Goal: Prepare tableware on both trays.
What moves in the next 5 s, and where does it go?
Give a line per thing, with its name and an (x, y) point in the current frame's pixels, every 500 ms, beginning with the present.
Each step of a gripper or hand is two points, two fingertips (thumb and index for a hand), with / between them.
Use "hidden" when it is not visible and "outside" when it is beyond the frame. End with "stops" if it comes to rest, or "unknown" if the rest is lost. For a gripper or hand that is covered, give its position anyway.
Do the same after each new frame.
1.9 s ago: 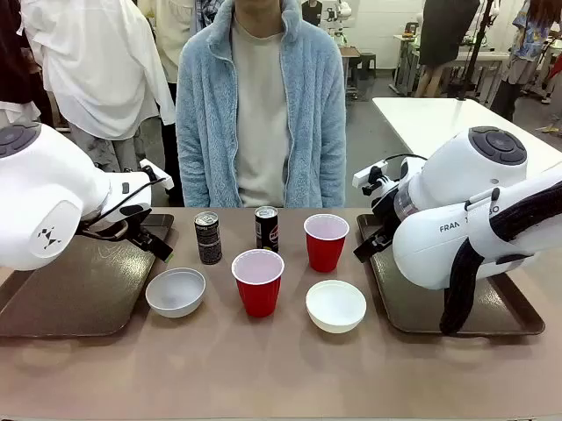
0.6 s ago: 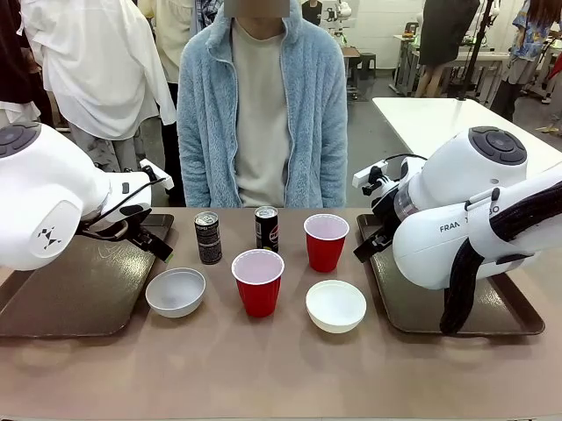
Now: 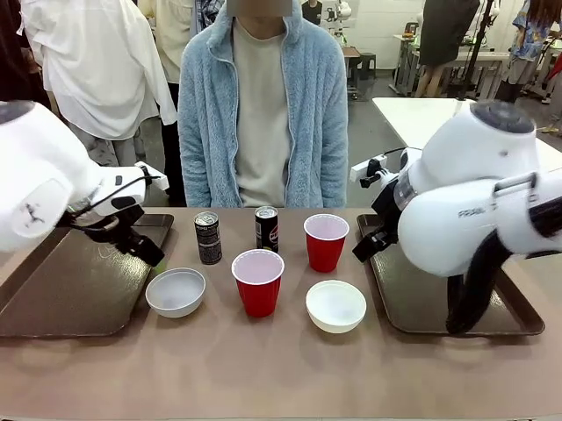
black soda can: (208, 238) (208, 238) (208, 238) (208, 238) (208, 238) (208, 238) (208, 238) (208, 238) (219, 203) (238, 146) (254, 105)
hand on the left: outside outside outside outside outside outside (205, 205)/(197, 213) (222, 214)/(193, 233) (229, 188)/(213, 206) (231, 138)/(250, 148) (240, 98)/(274, 103)
robot's left gripper: (158, 269)/(129, 252) (120, 274)/(87, 258) (127, 269)/(98, 257) (55, 205)/(60, 227) (23, 217)/(22, 249) outside stops
robot's right gripper: (391, 241)/(359, 260) (443, 267)/(402, 282) (432, 262)/(393, 272) (492, 237)/(474, 211) (549, 263)/(539, 228) (557, 275)/(547, 240) (560, 277)/(549, 242) (560, 277)/(549, 242) (554, 243)/(531, 207) (526, 213)/(496, 179) (505, 217)/(467, 190)

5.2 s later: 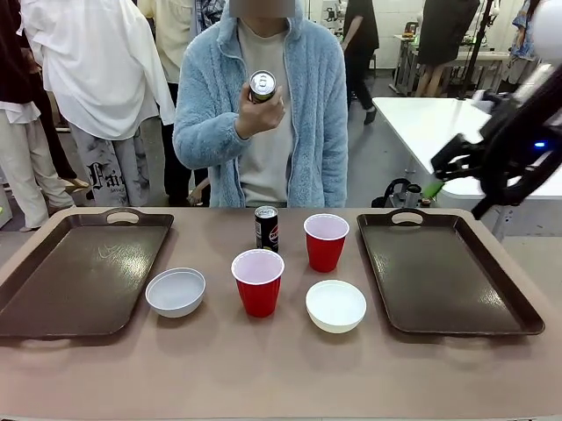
black soda can: (261, 92) (209, 119) (96, 189) (76, 224) stops
white bowl: (335, 306) (335, 306) (335, 306) (335, 306) (335, 306) (335, 306) (335, 306) (334, 305) (329, 299) (361, 288) (420, 274)
hand on the left: (246, 85)/(280, 89) (195, 117)/(224, 119) (109, 178)/(76, 189) (87, 222)/(61, 227) outside outside outside outside outside outside outside
robot's right gripper: (473, 217)/(428, 197) (425, 236)/(372, 232) (419, 243)/(367, 240) (386, 242)/(339, 239) (349, 268)/(307, 266) (374, 288)/(328, 289) (364, 299)/(337, 300) (357, 298)/(343, 299) (352, 297)/(350, 297) (395, 282)/(393, 282) (456, 270)/(454, 270)

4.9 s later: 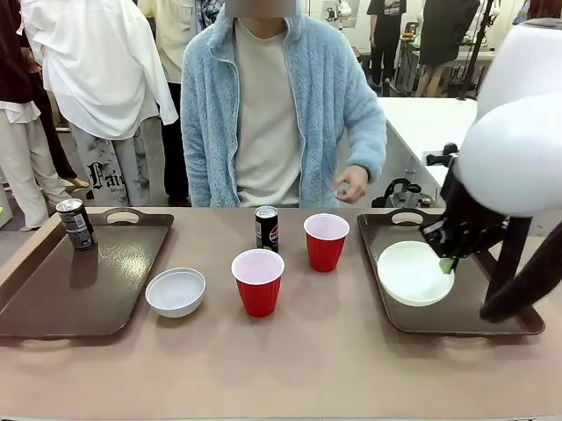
red plastic cup: (326, 242) (321, 243) (323, 232) (388, 207) (396, 218) (403, 230) stops
white bowl: (415, 274) (439, 275) (409, 253) (421, 290) (431, 306) (442, 321) (455, 296) (437, 287) (431, 285) stops
hand on the right: (334, 187)/(337, 197) (311, 220)/(345, 244) (312, 213)/(344, 233) (367, 200)/(411, 209) (377, 200)/(407, 202) (386, 200)/(402, 195) outside outside outside outside outside
robot's right gripper: (448, 270)/(446, 270) (468, 278)/(466, 277) (436, 259)/(435, 258) (450, 291)/(448, 290) (477, 321)/(474, 321) (477, 322)/(474, 321) (488, 297)/(486, 297) (464, 288)/(462, 287) (472, 285)/(442, 281) (518, 284)/(469, 280) outside/(498, 270)

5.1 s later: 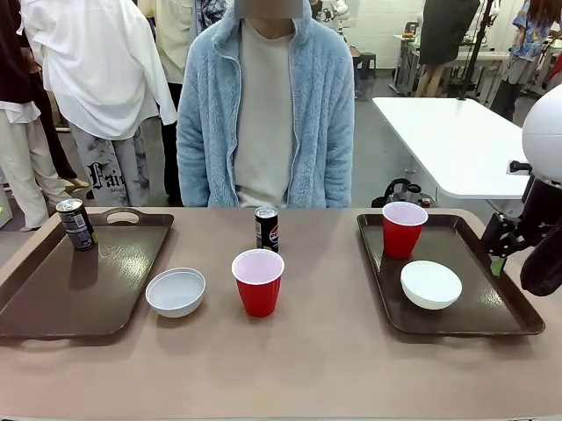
red plastic cup: (258, 282) (258, 282) (258, 282) (259, 281) (258, 233) (250, 114) (256, 61) (229, 118) (103, 201) (48, 255) (48, 258)
hand on the left: outside (205, 186)/(201, 192) (238, 222)/(215, 247) (261, 249)/(234, 292) (248, 215)/(249, 244) (224, 126)/(265, 134) (234, 69)/(276, 76) (202, 123)/(227, 127) (104, 188)/(82, 202) (82, 249)/(58, 236) (123, 227)/(87, 233)
robot's left gripper: outside outside (21, 218)/(10, 246) (73, 221)/(42, 235) (107, 238)/(66, 234) (110, 258)/(70, 249) (35, 295)/outside (38, 294)/outside (54, 296)/(13, 278) (13, 308)/outside (89, 284)/(51, 270)
robot's right gripper: (560, 278)/(497, 272) (558, 282)/(495, 276) (556, 267)/(501, 258) (556, 258)/(543, 244) (549, 301)/outside (548, 302)/(560, 275) (549, 302)/outside (549, 301)/outside (550, 296)/outside stops

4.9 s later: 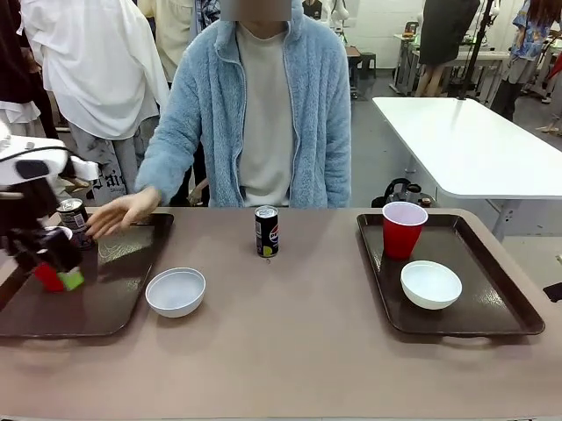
black soda can: (267, 232) (267, 232) (267, 232) (267, 232) (267, 232) (267, 232) (267, 232) (267, 232) (269, 226) (274, 211) (368, 160)
red plastic cup: (48, 258) (48, 258) (48, 258) (48, 258) (48, 258) (48, 258) (48, 258) (48, 258) (48, 258) (48, 257) (48, 246)
light grey bowl: (176, 292) (176, 292) (176, 292) (176, 292) (176, 292) (176, 297) (168, 290) (120, 262) (82, 249) (74, 264) (82, 279)
hand on the right: outside outside outside outside outside outside (321, 194)/(324, 202) (293, 199)/(306, 214) (271, 201)/(288, 219) (269, 194)/(276, 209) (354, 152)/(378, 156)
robot's left gripper: (69, 287)/(30, 272) (143, 288)/(110, 273) (168, 287)/(137, 273) (170, 293)/(147, 281) (163, 293)/(154, 288) (160, 291)/(157, 290) (151, 288)/(150, 287) (99, 246)/(97, 246) (36, 252)/(34, 252) (41, 270)/(39, 270) (58, 279)/(56, 279)

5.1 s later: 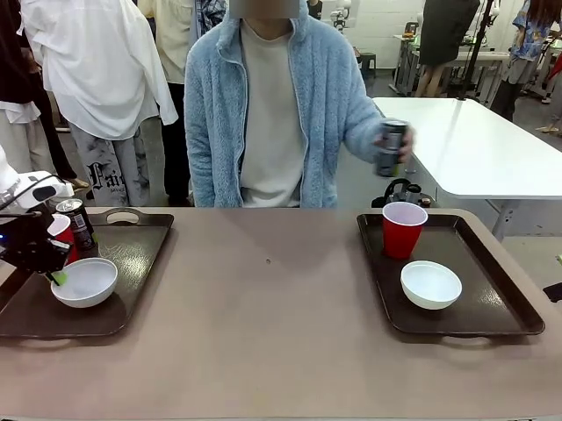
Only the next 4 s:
black soda can: (391, 148) (447, 211) (443, 222) stops
hand on the right: (375, 141)/(405, 143) (433, 207)/(462, 207) (429, 206)/(463, 214) (371, 201)/(395, 200) outside outside outside outside outside
robot's left gripper: (59, 283)/(57, 283) (77, 284)/(41, 283) (66, 281)/(35, 278) (50, 265)/(7, 256) (53, 271)/(9, 262) (55, 260)/(15, 255) (14, 179)/(7, 209) outside outside

